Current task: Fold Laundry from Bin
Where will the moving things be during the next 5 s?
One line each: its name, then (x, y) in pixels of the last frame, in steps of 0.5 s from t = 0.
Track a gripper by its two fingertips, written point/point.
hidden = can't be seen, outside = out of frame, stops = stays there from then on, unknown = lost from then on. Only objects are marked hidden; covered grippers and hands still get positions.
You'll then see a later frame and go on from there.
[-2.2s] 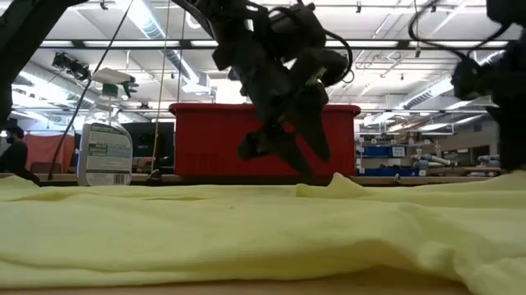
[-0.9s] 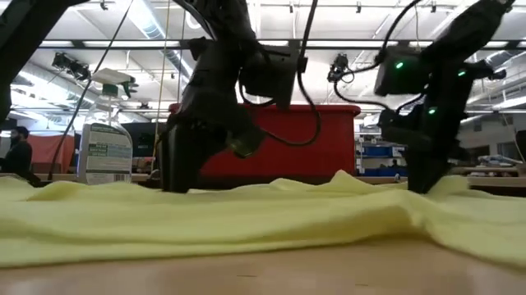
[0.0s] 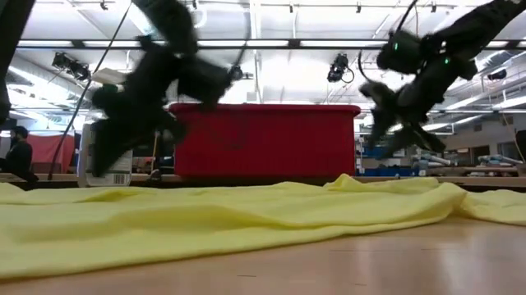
yellow cloth garment: (230, 220) (226, 223) (224, 227) (235, 228) (246, 230) (253, 225) (241, 192) (234, 172) (228, 182) (215, 201) (209, 208)
robot's left gripper: (95, 176)/(89, 176) outside outside outside outside outside outside outside (112, 141)/(122, 123) (170, 158)/(179, 148) (195, 175)/(199, 167)
robot's right gripper: (365, 152)/(377, 162) (364, 143)/(378, 156) (368, 147)/(381, 160) (410, 143)/(419, 158) (417, 116)/(426, 139) (373, 193)/(390, 206) (411, 172)/(431, 185) (333, 162)/(345, 167) (312, 195)/(319, 198) (235, 188)/(243, 192) (244, 137)/(252, 141)

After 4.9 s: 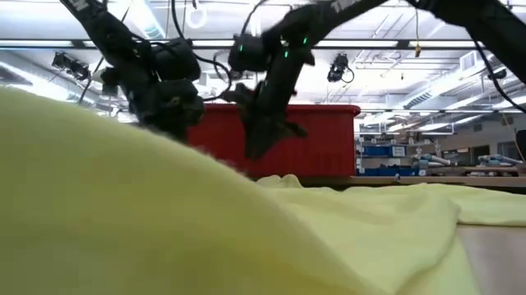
yellow cloth garment: (210, 208) (205, 208) (178, 220) (174, 211) (175, 195) (177, 180) (253, 161) (263, 152) (263, 152) (268, 157) (275, 164)
robot's left gripper: (187, 174)/(192, 165) (173, 204)/(180, 202) (151, 187)/(160, 185) (150, 172)/(159, 166) (145, 161)/(145, 150) (103, 199)/(99, 194) (106, 206)/(112, 195) (135, 219)/(153, 198) (143, 224)/(159, 208) (147, 223)/(162, 207) (194, 159)/(206, 140)
robot's right gripper: (244, 153)/(252, 157) (307, 135)/(315, 136) (355, 208)/(363, 206) (373, 181)/(378, 179) (329, 122)/(338, 126) (278, 188)/(293, 198) (446, 178)/(451, 179) (414, 117)/(416, 124) outside outside outside

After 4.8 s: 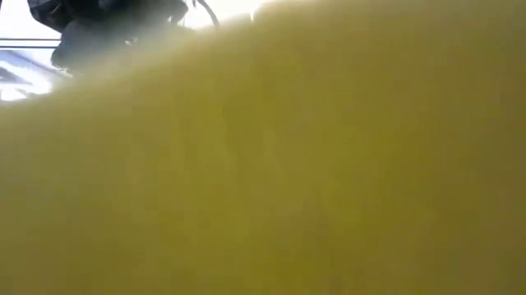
yellow cloth garment: (275, 164) (275, 164) (275, 164) (277, 167) (286, 185) (307, 194) (330, 201) (349, 206) (349, 206) (349, 206) (322, 224)
robot's left gripper: (179, 194)/(194, 175) (206, 155)/(214, 142) (174, 189)/(179, 185) (150, 202)/(156, 199) (78, 192)/(84, 192) (82, 192)/(90, 192) (100, 193)/(109, 192) (106, 193)/(115, 191) (106, 193)/(113, 192) (103, 194)/(108, 194) (2, 194)/(5, 195)
robot's right gripper: outside (489, 150)/(498, 161) (358, 124)/(372, 137) (481, 165)/(492, 174) (460, 143)/(468, 156) outside (496, 138)/(501, 144) outside outside outside outside

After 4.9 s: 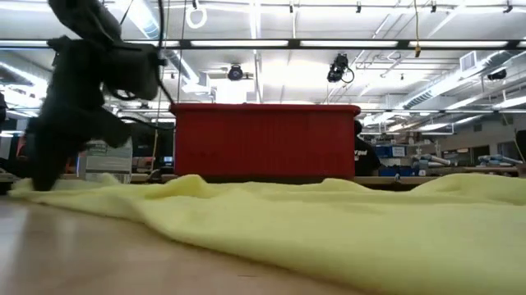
yellow cloth garment: (325, 224) (311, 224) (308, 224) (305, 225) (288, 228) (275, 229) stops
robot's left gripper: (35, 194)/(39, 196) outside (140, 167)/(145, 161) (151, 201)/(158, 198) (85, 197)/(90, 196) (48, 194)/(54, 193) (148, 167)/(159, 160) (180, 180)/(191, 176) (196, 188)/(207, 187) (199, 196)/(200, 196) (184, 181)/(184, 181)
robot's right gripper: outside outside (428, 142)/(428, 143) (400, 164)/(401, 164) (401, 188)/(401, 188) (346, 173)/(346, 173) (326, 156)/(334, 163) (319, 151)/(333, 162) (365, 169)/(385, 176) (505, 148)/(517, 148) outside

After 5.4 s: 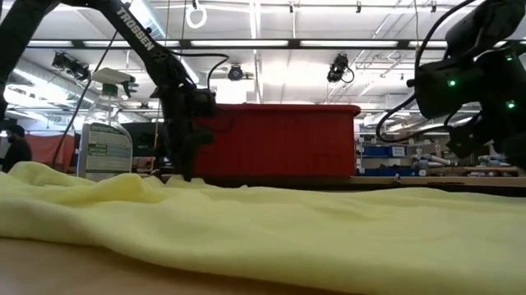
yellow cloth garment: (275, 229) (281, 217) (288, 205) (283, 191) (274, 184) (268, 195) (261, 202) (269, 208) stops
robot's left gripper: (187, 180)/(187, 180) (194, 173)/(194, 173) (191, 130)/(191, 130) (133, 109)/(133, 109) (83, 82)/(83, 82) (31, 91)/(31, 91) outside (33, 105)/(27, 91) (79, 185)/(82, 180) (75, 195)/(82, 193) (109, 178)/(116, 173)
robot's right gripper: outside outside (494, 145)/(494, 145) outside outside outside outside outside outside outside outside

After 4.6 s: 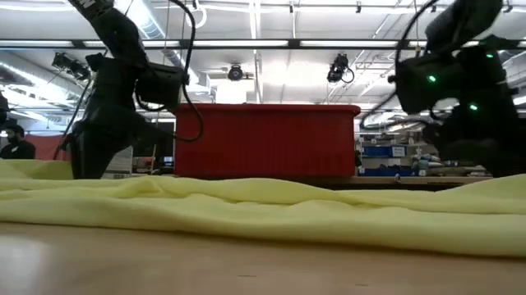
yellow cloth garment: (267, 211) (267, 211) (267, 206) (259, 195) (259, 195) (259, 195) (253, 192) (248, 190) stops
robot's left gripper: (81, 192)/(88, 189) (110, 177)/(117, 173) (125, 183)/(132, 178) (116, 174)/(123, 170) (127, 126)/(131, 116) (134, 147)/(131, 139) (139, 189)/(134, 187) (149, 152)/(149, 152) (149, 135)/(149, 135) (156, 134)/(154, 131) (95, 164)/(93, 151)
robot's right gripper: outside outside outside (456, 192)/(457, 192) (327, 129)/(331, 132) (255, 125)/(263, 134) (229, 114)/(237, 124) (215, 114)/(224, 124) (168, 115)/(179, 131) (159, 126)/(167, 139) (159, 124)/(164, 138)

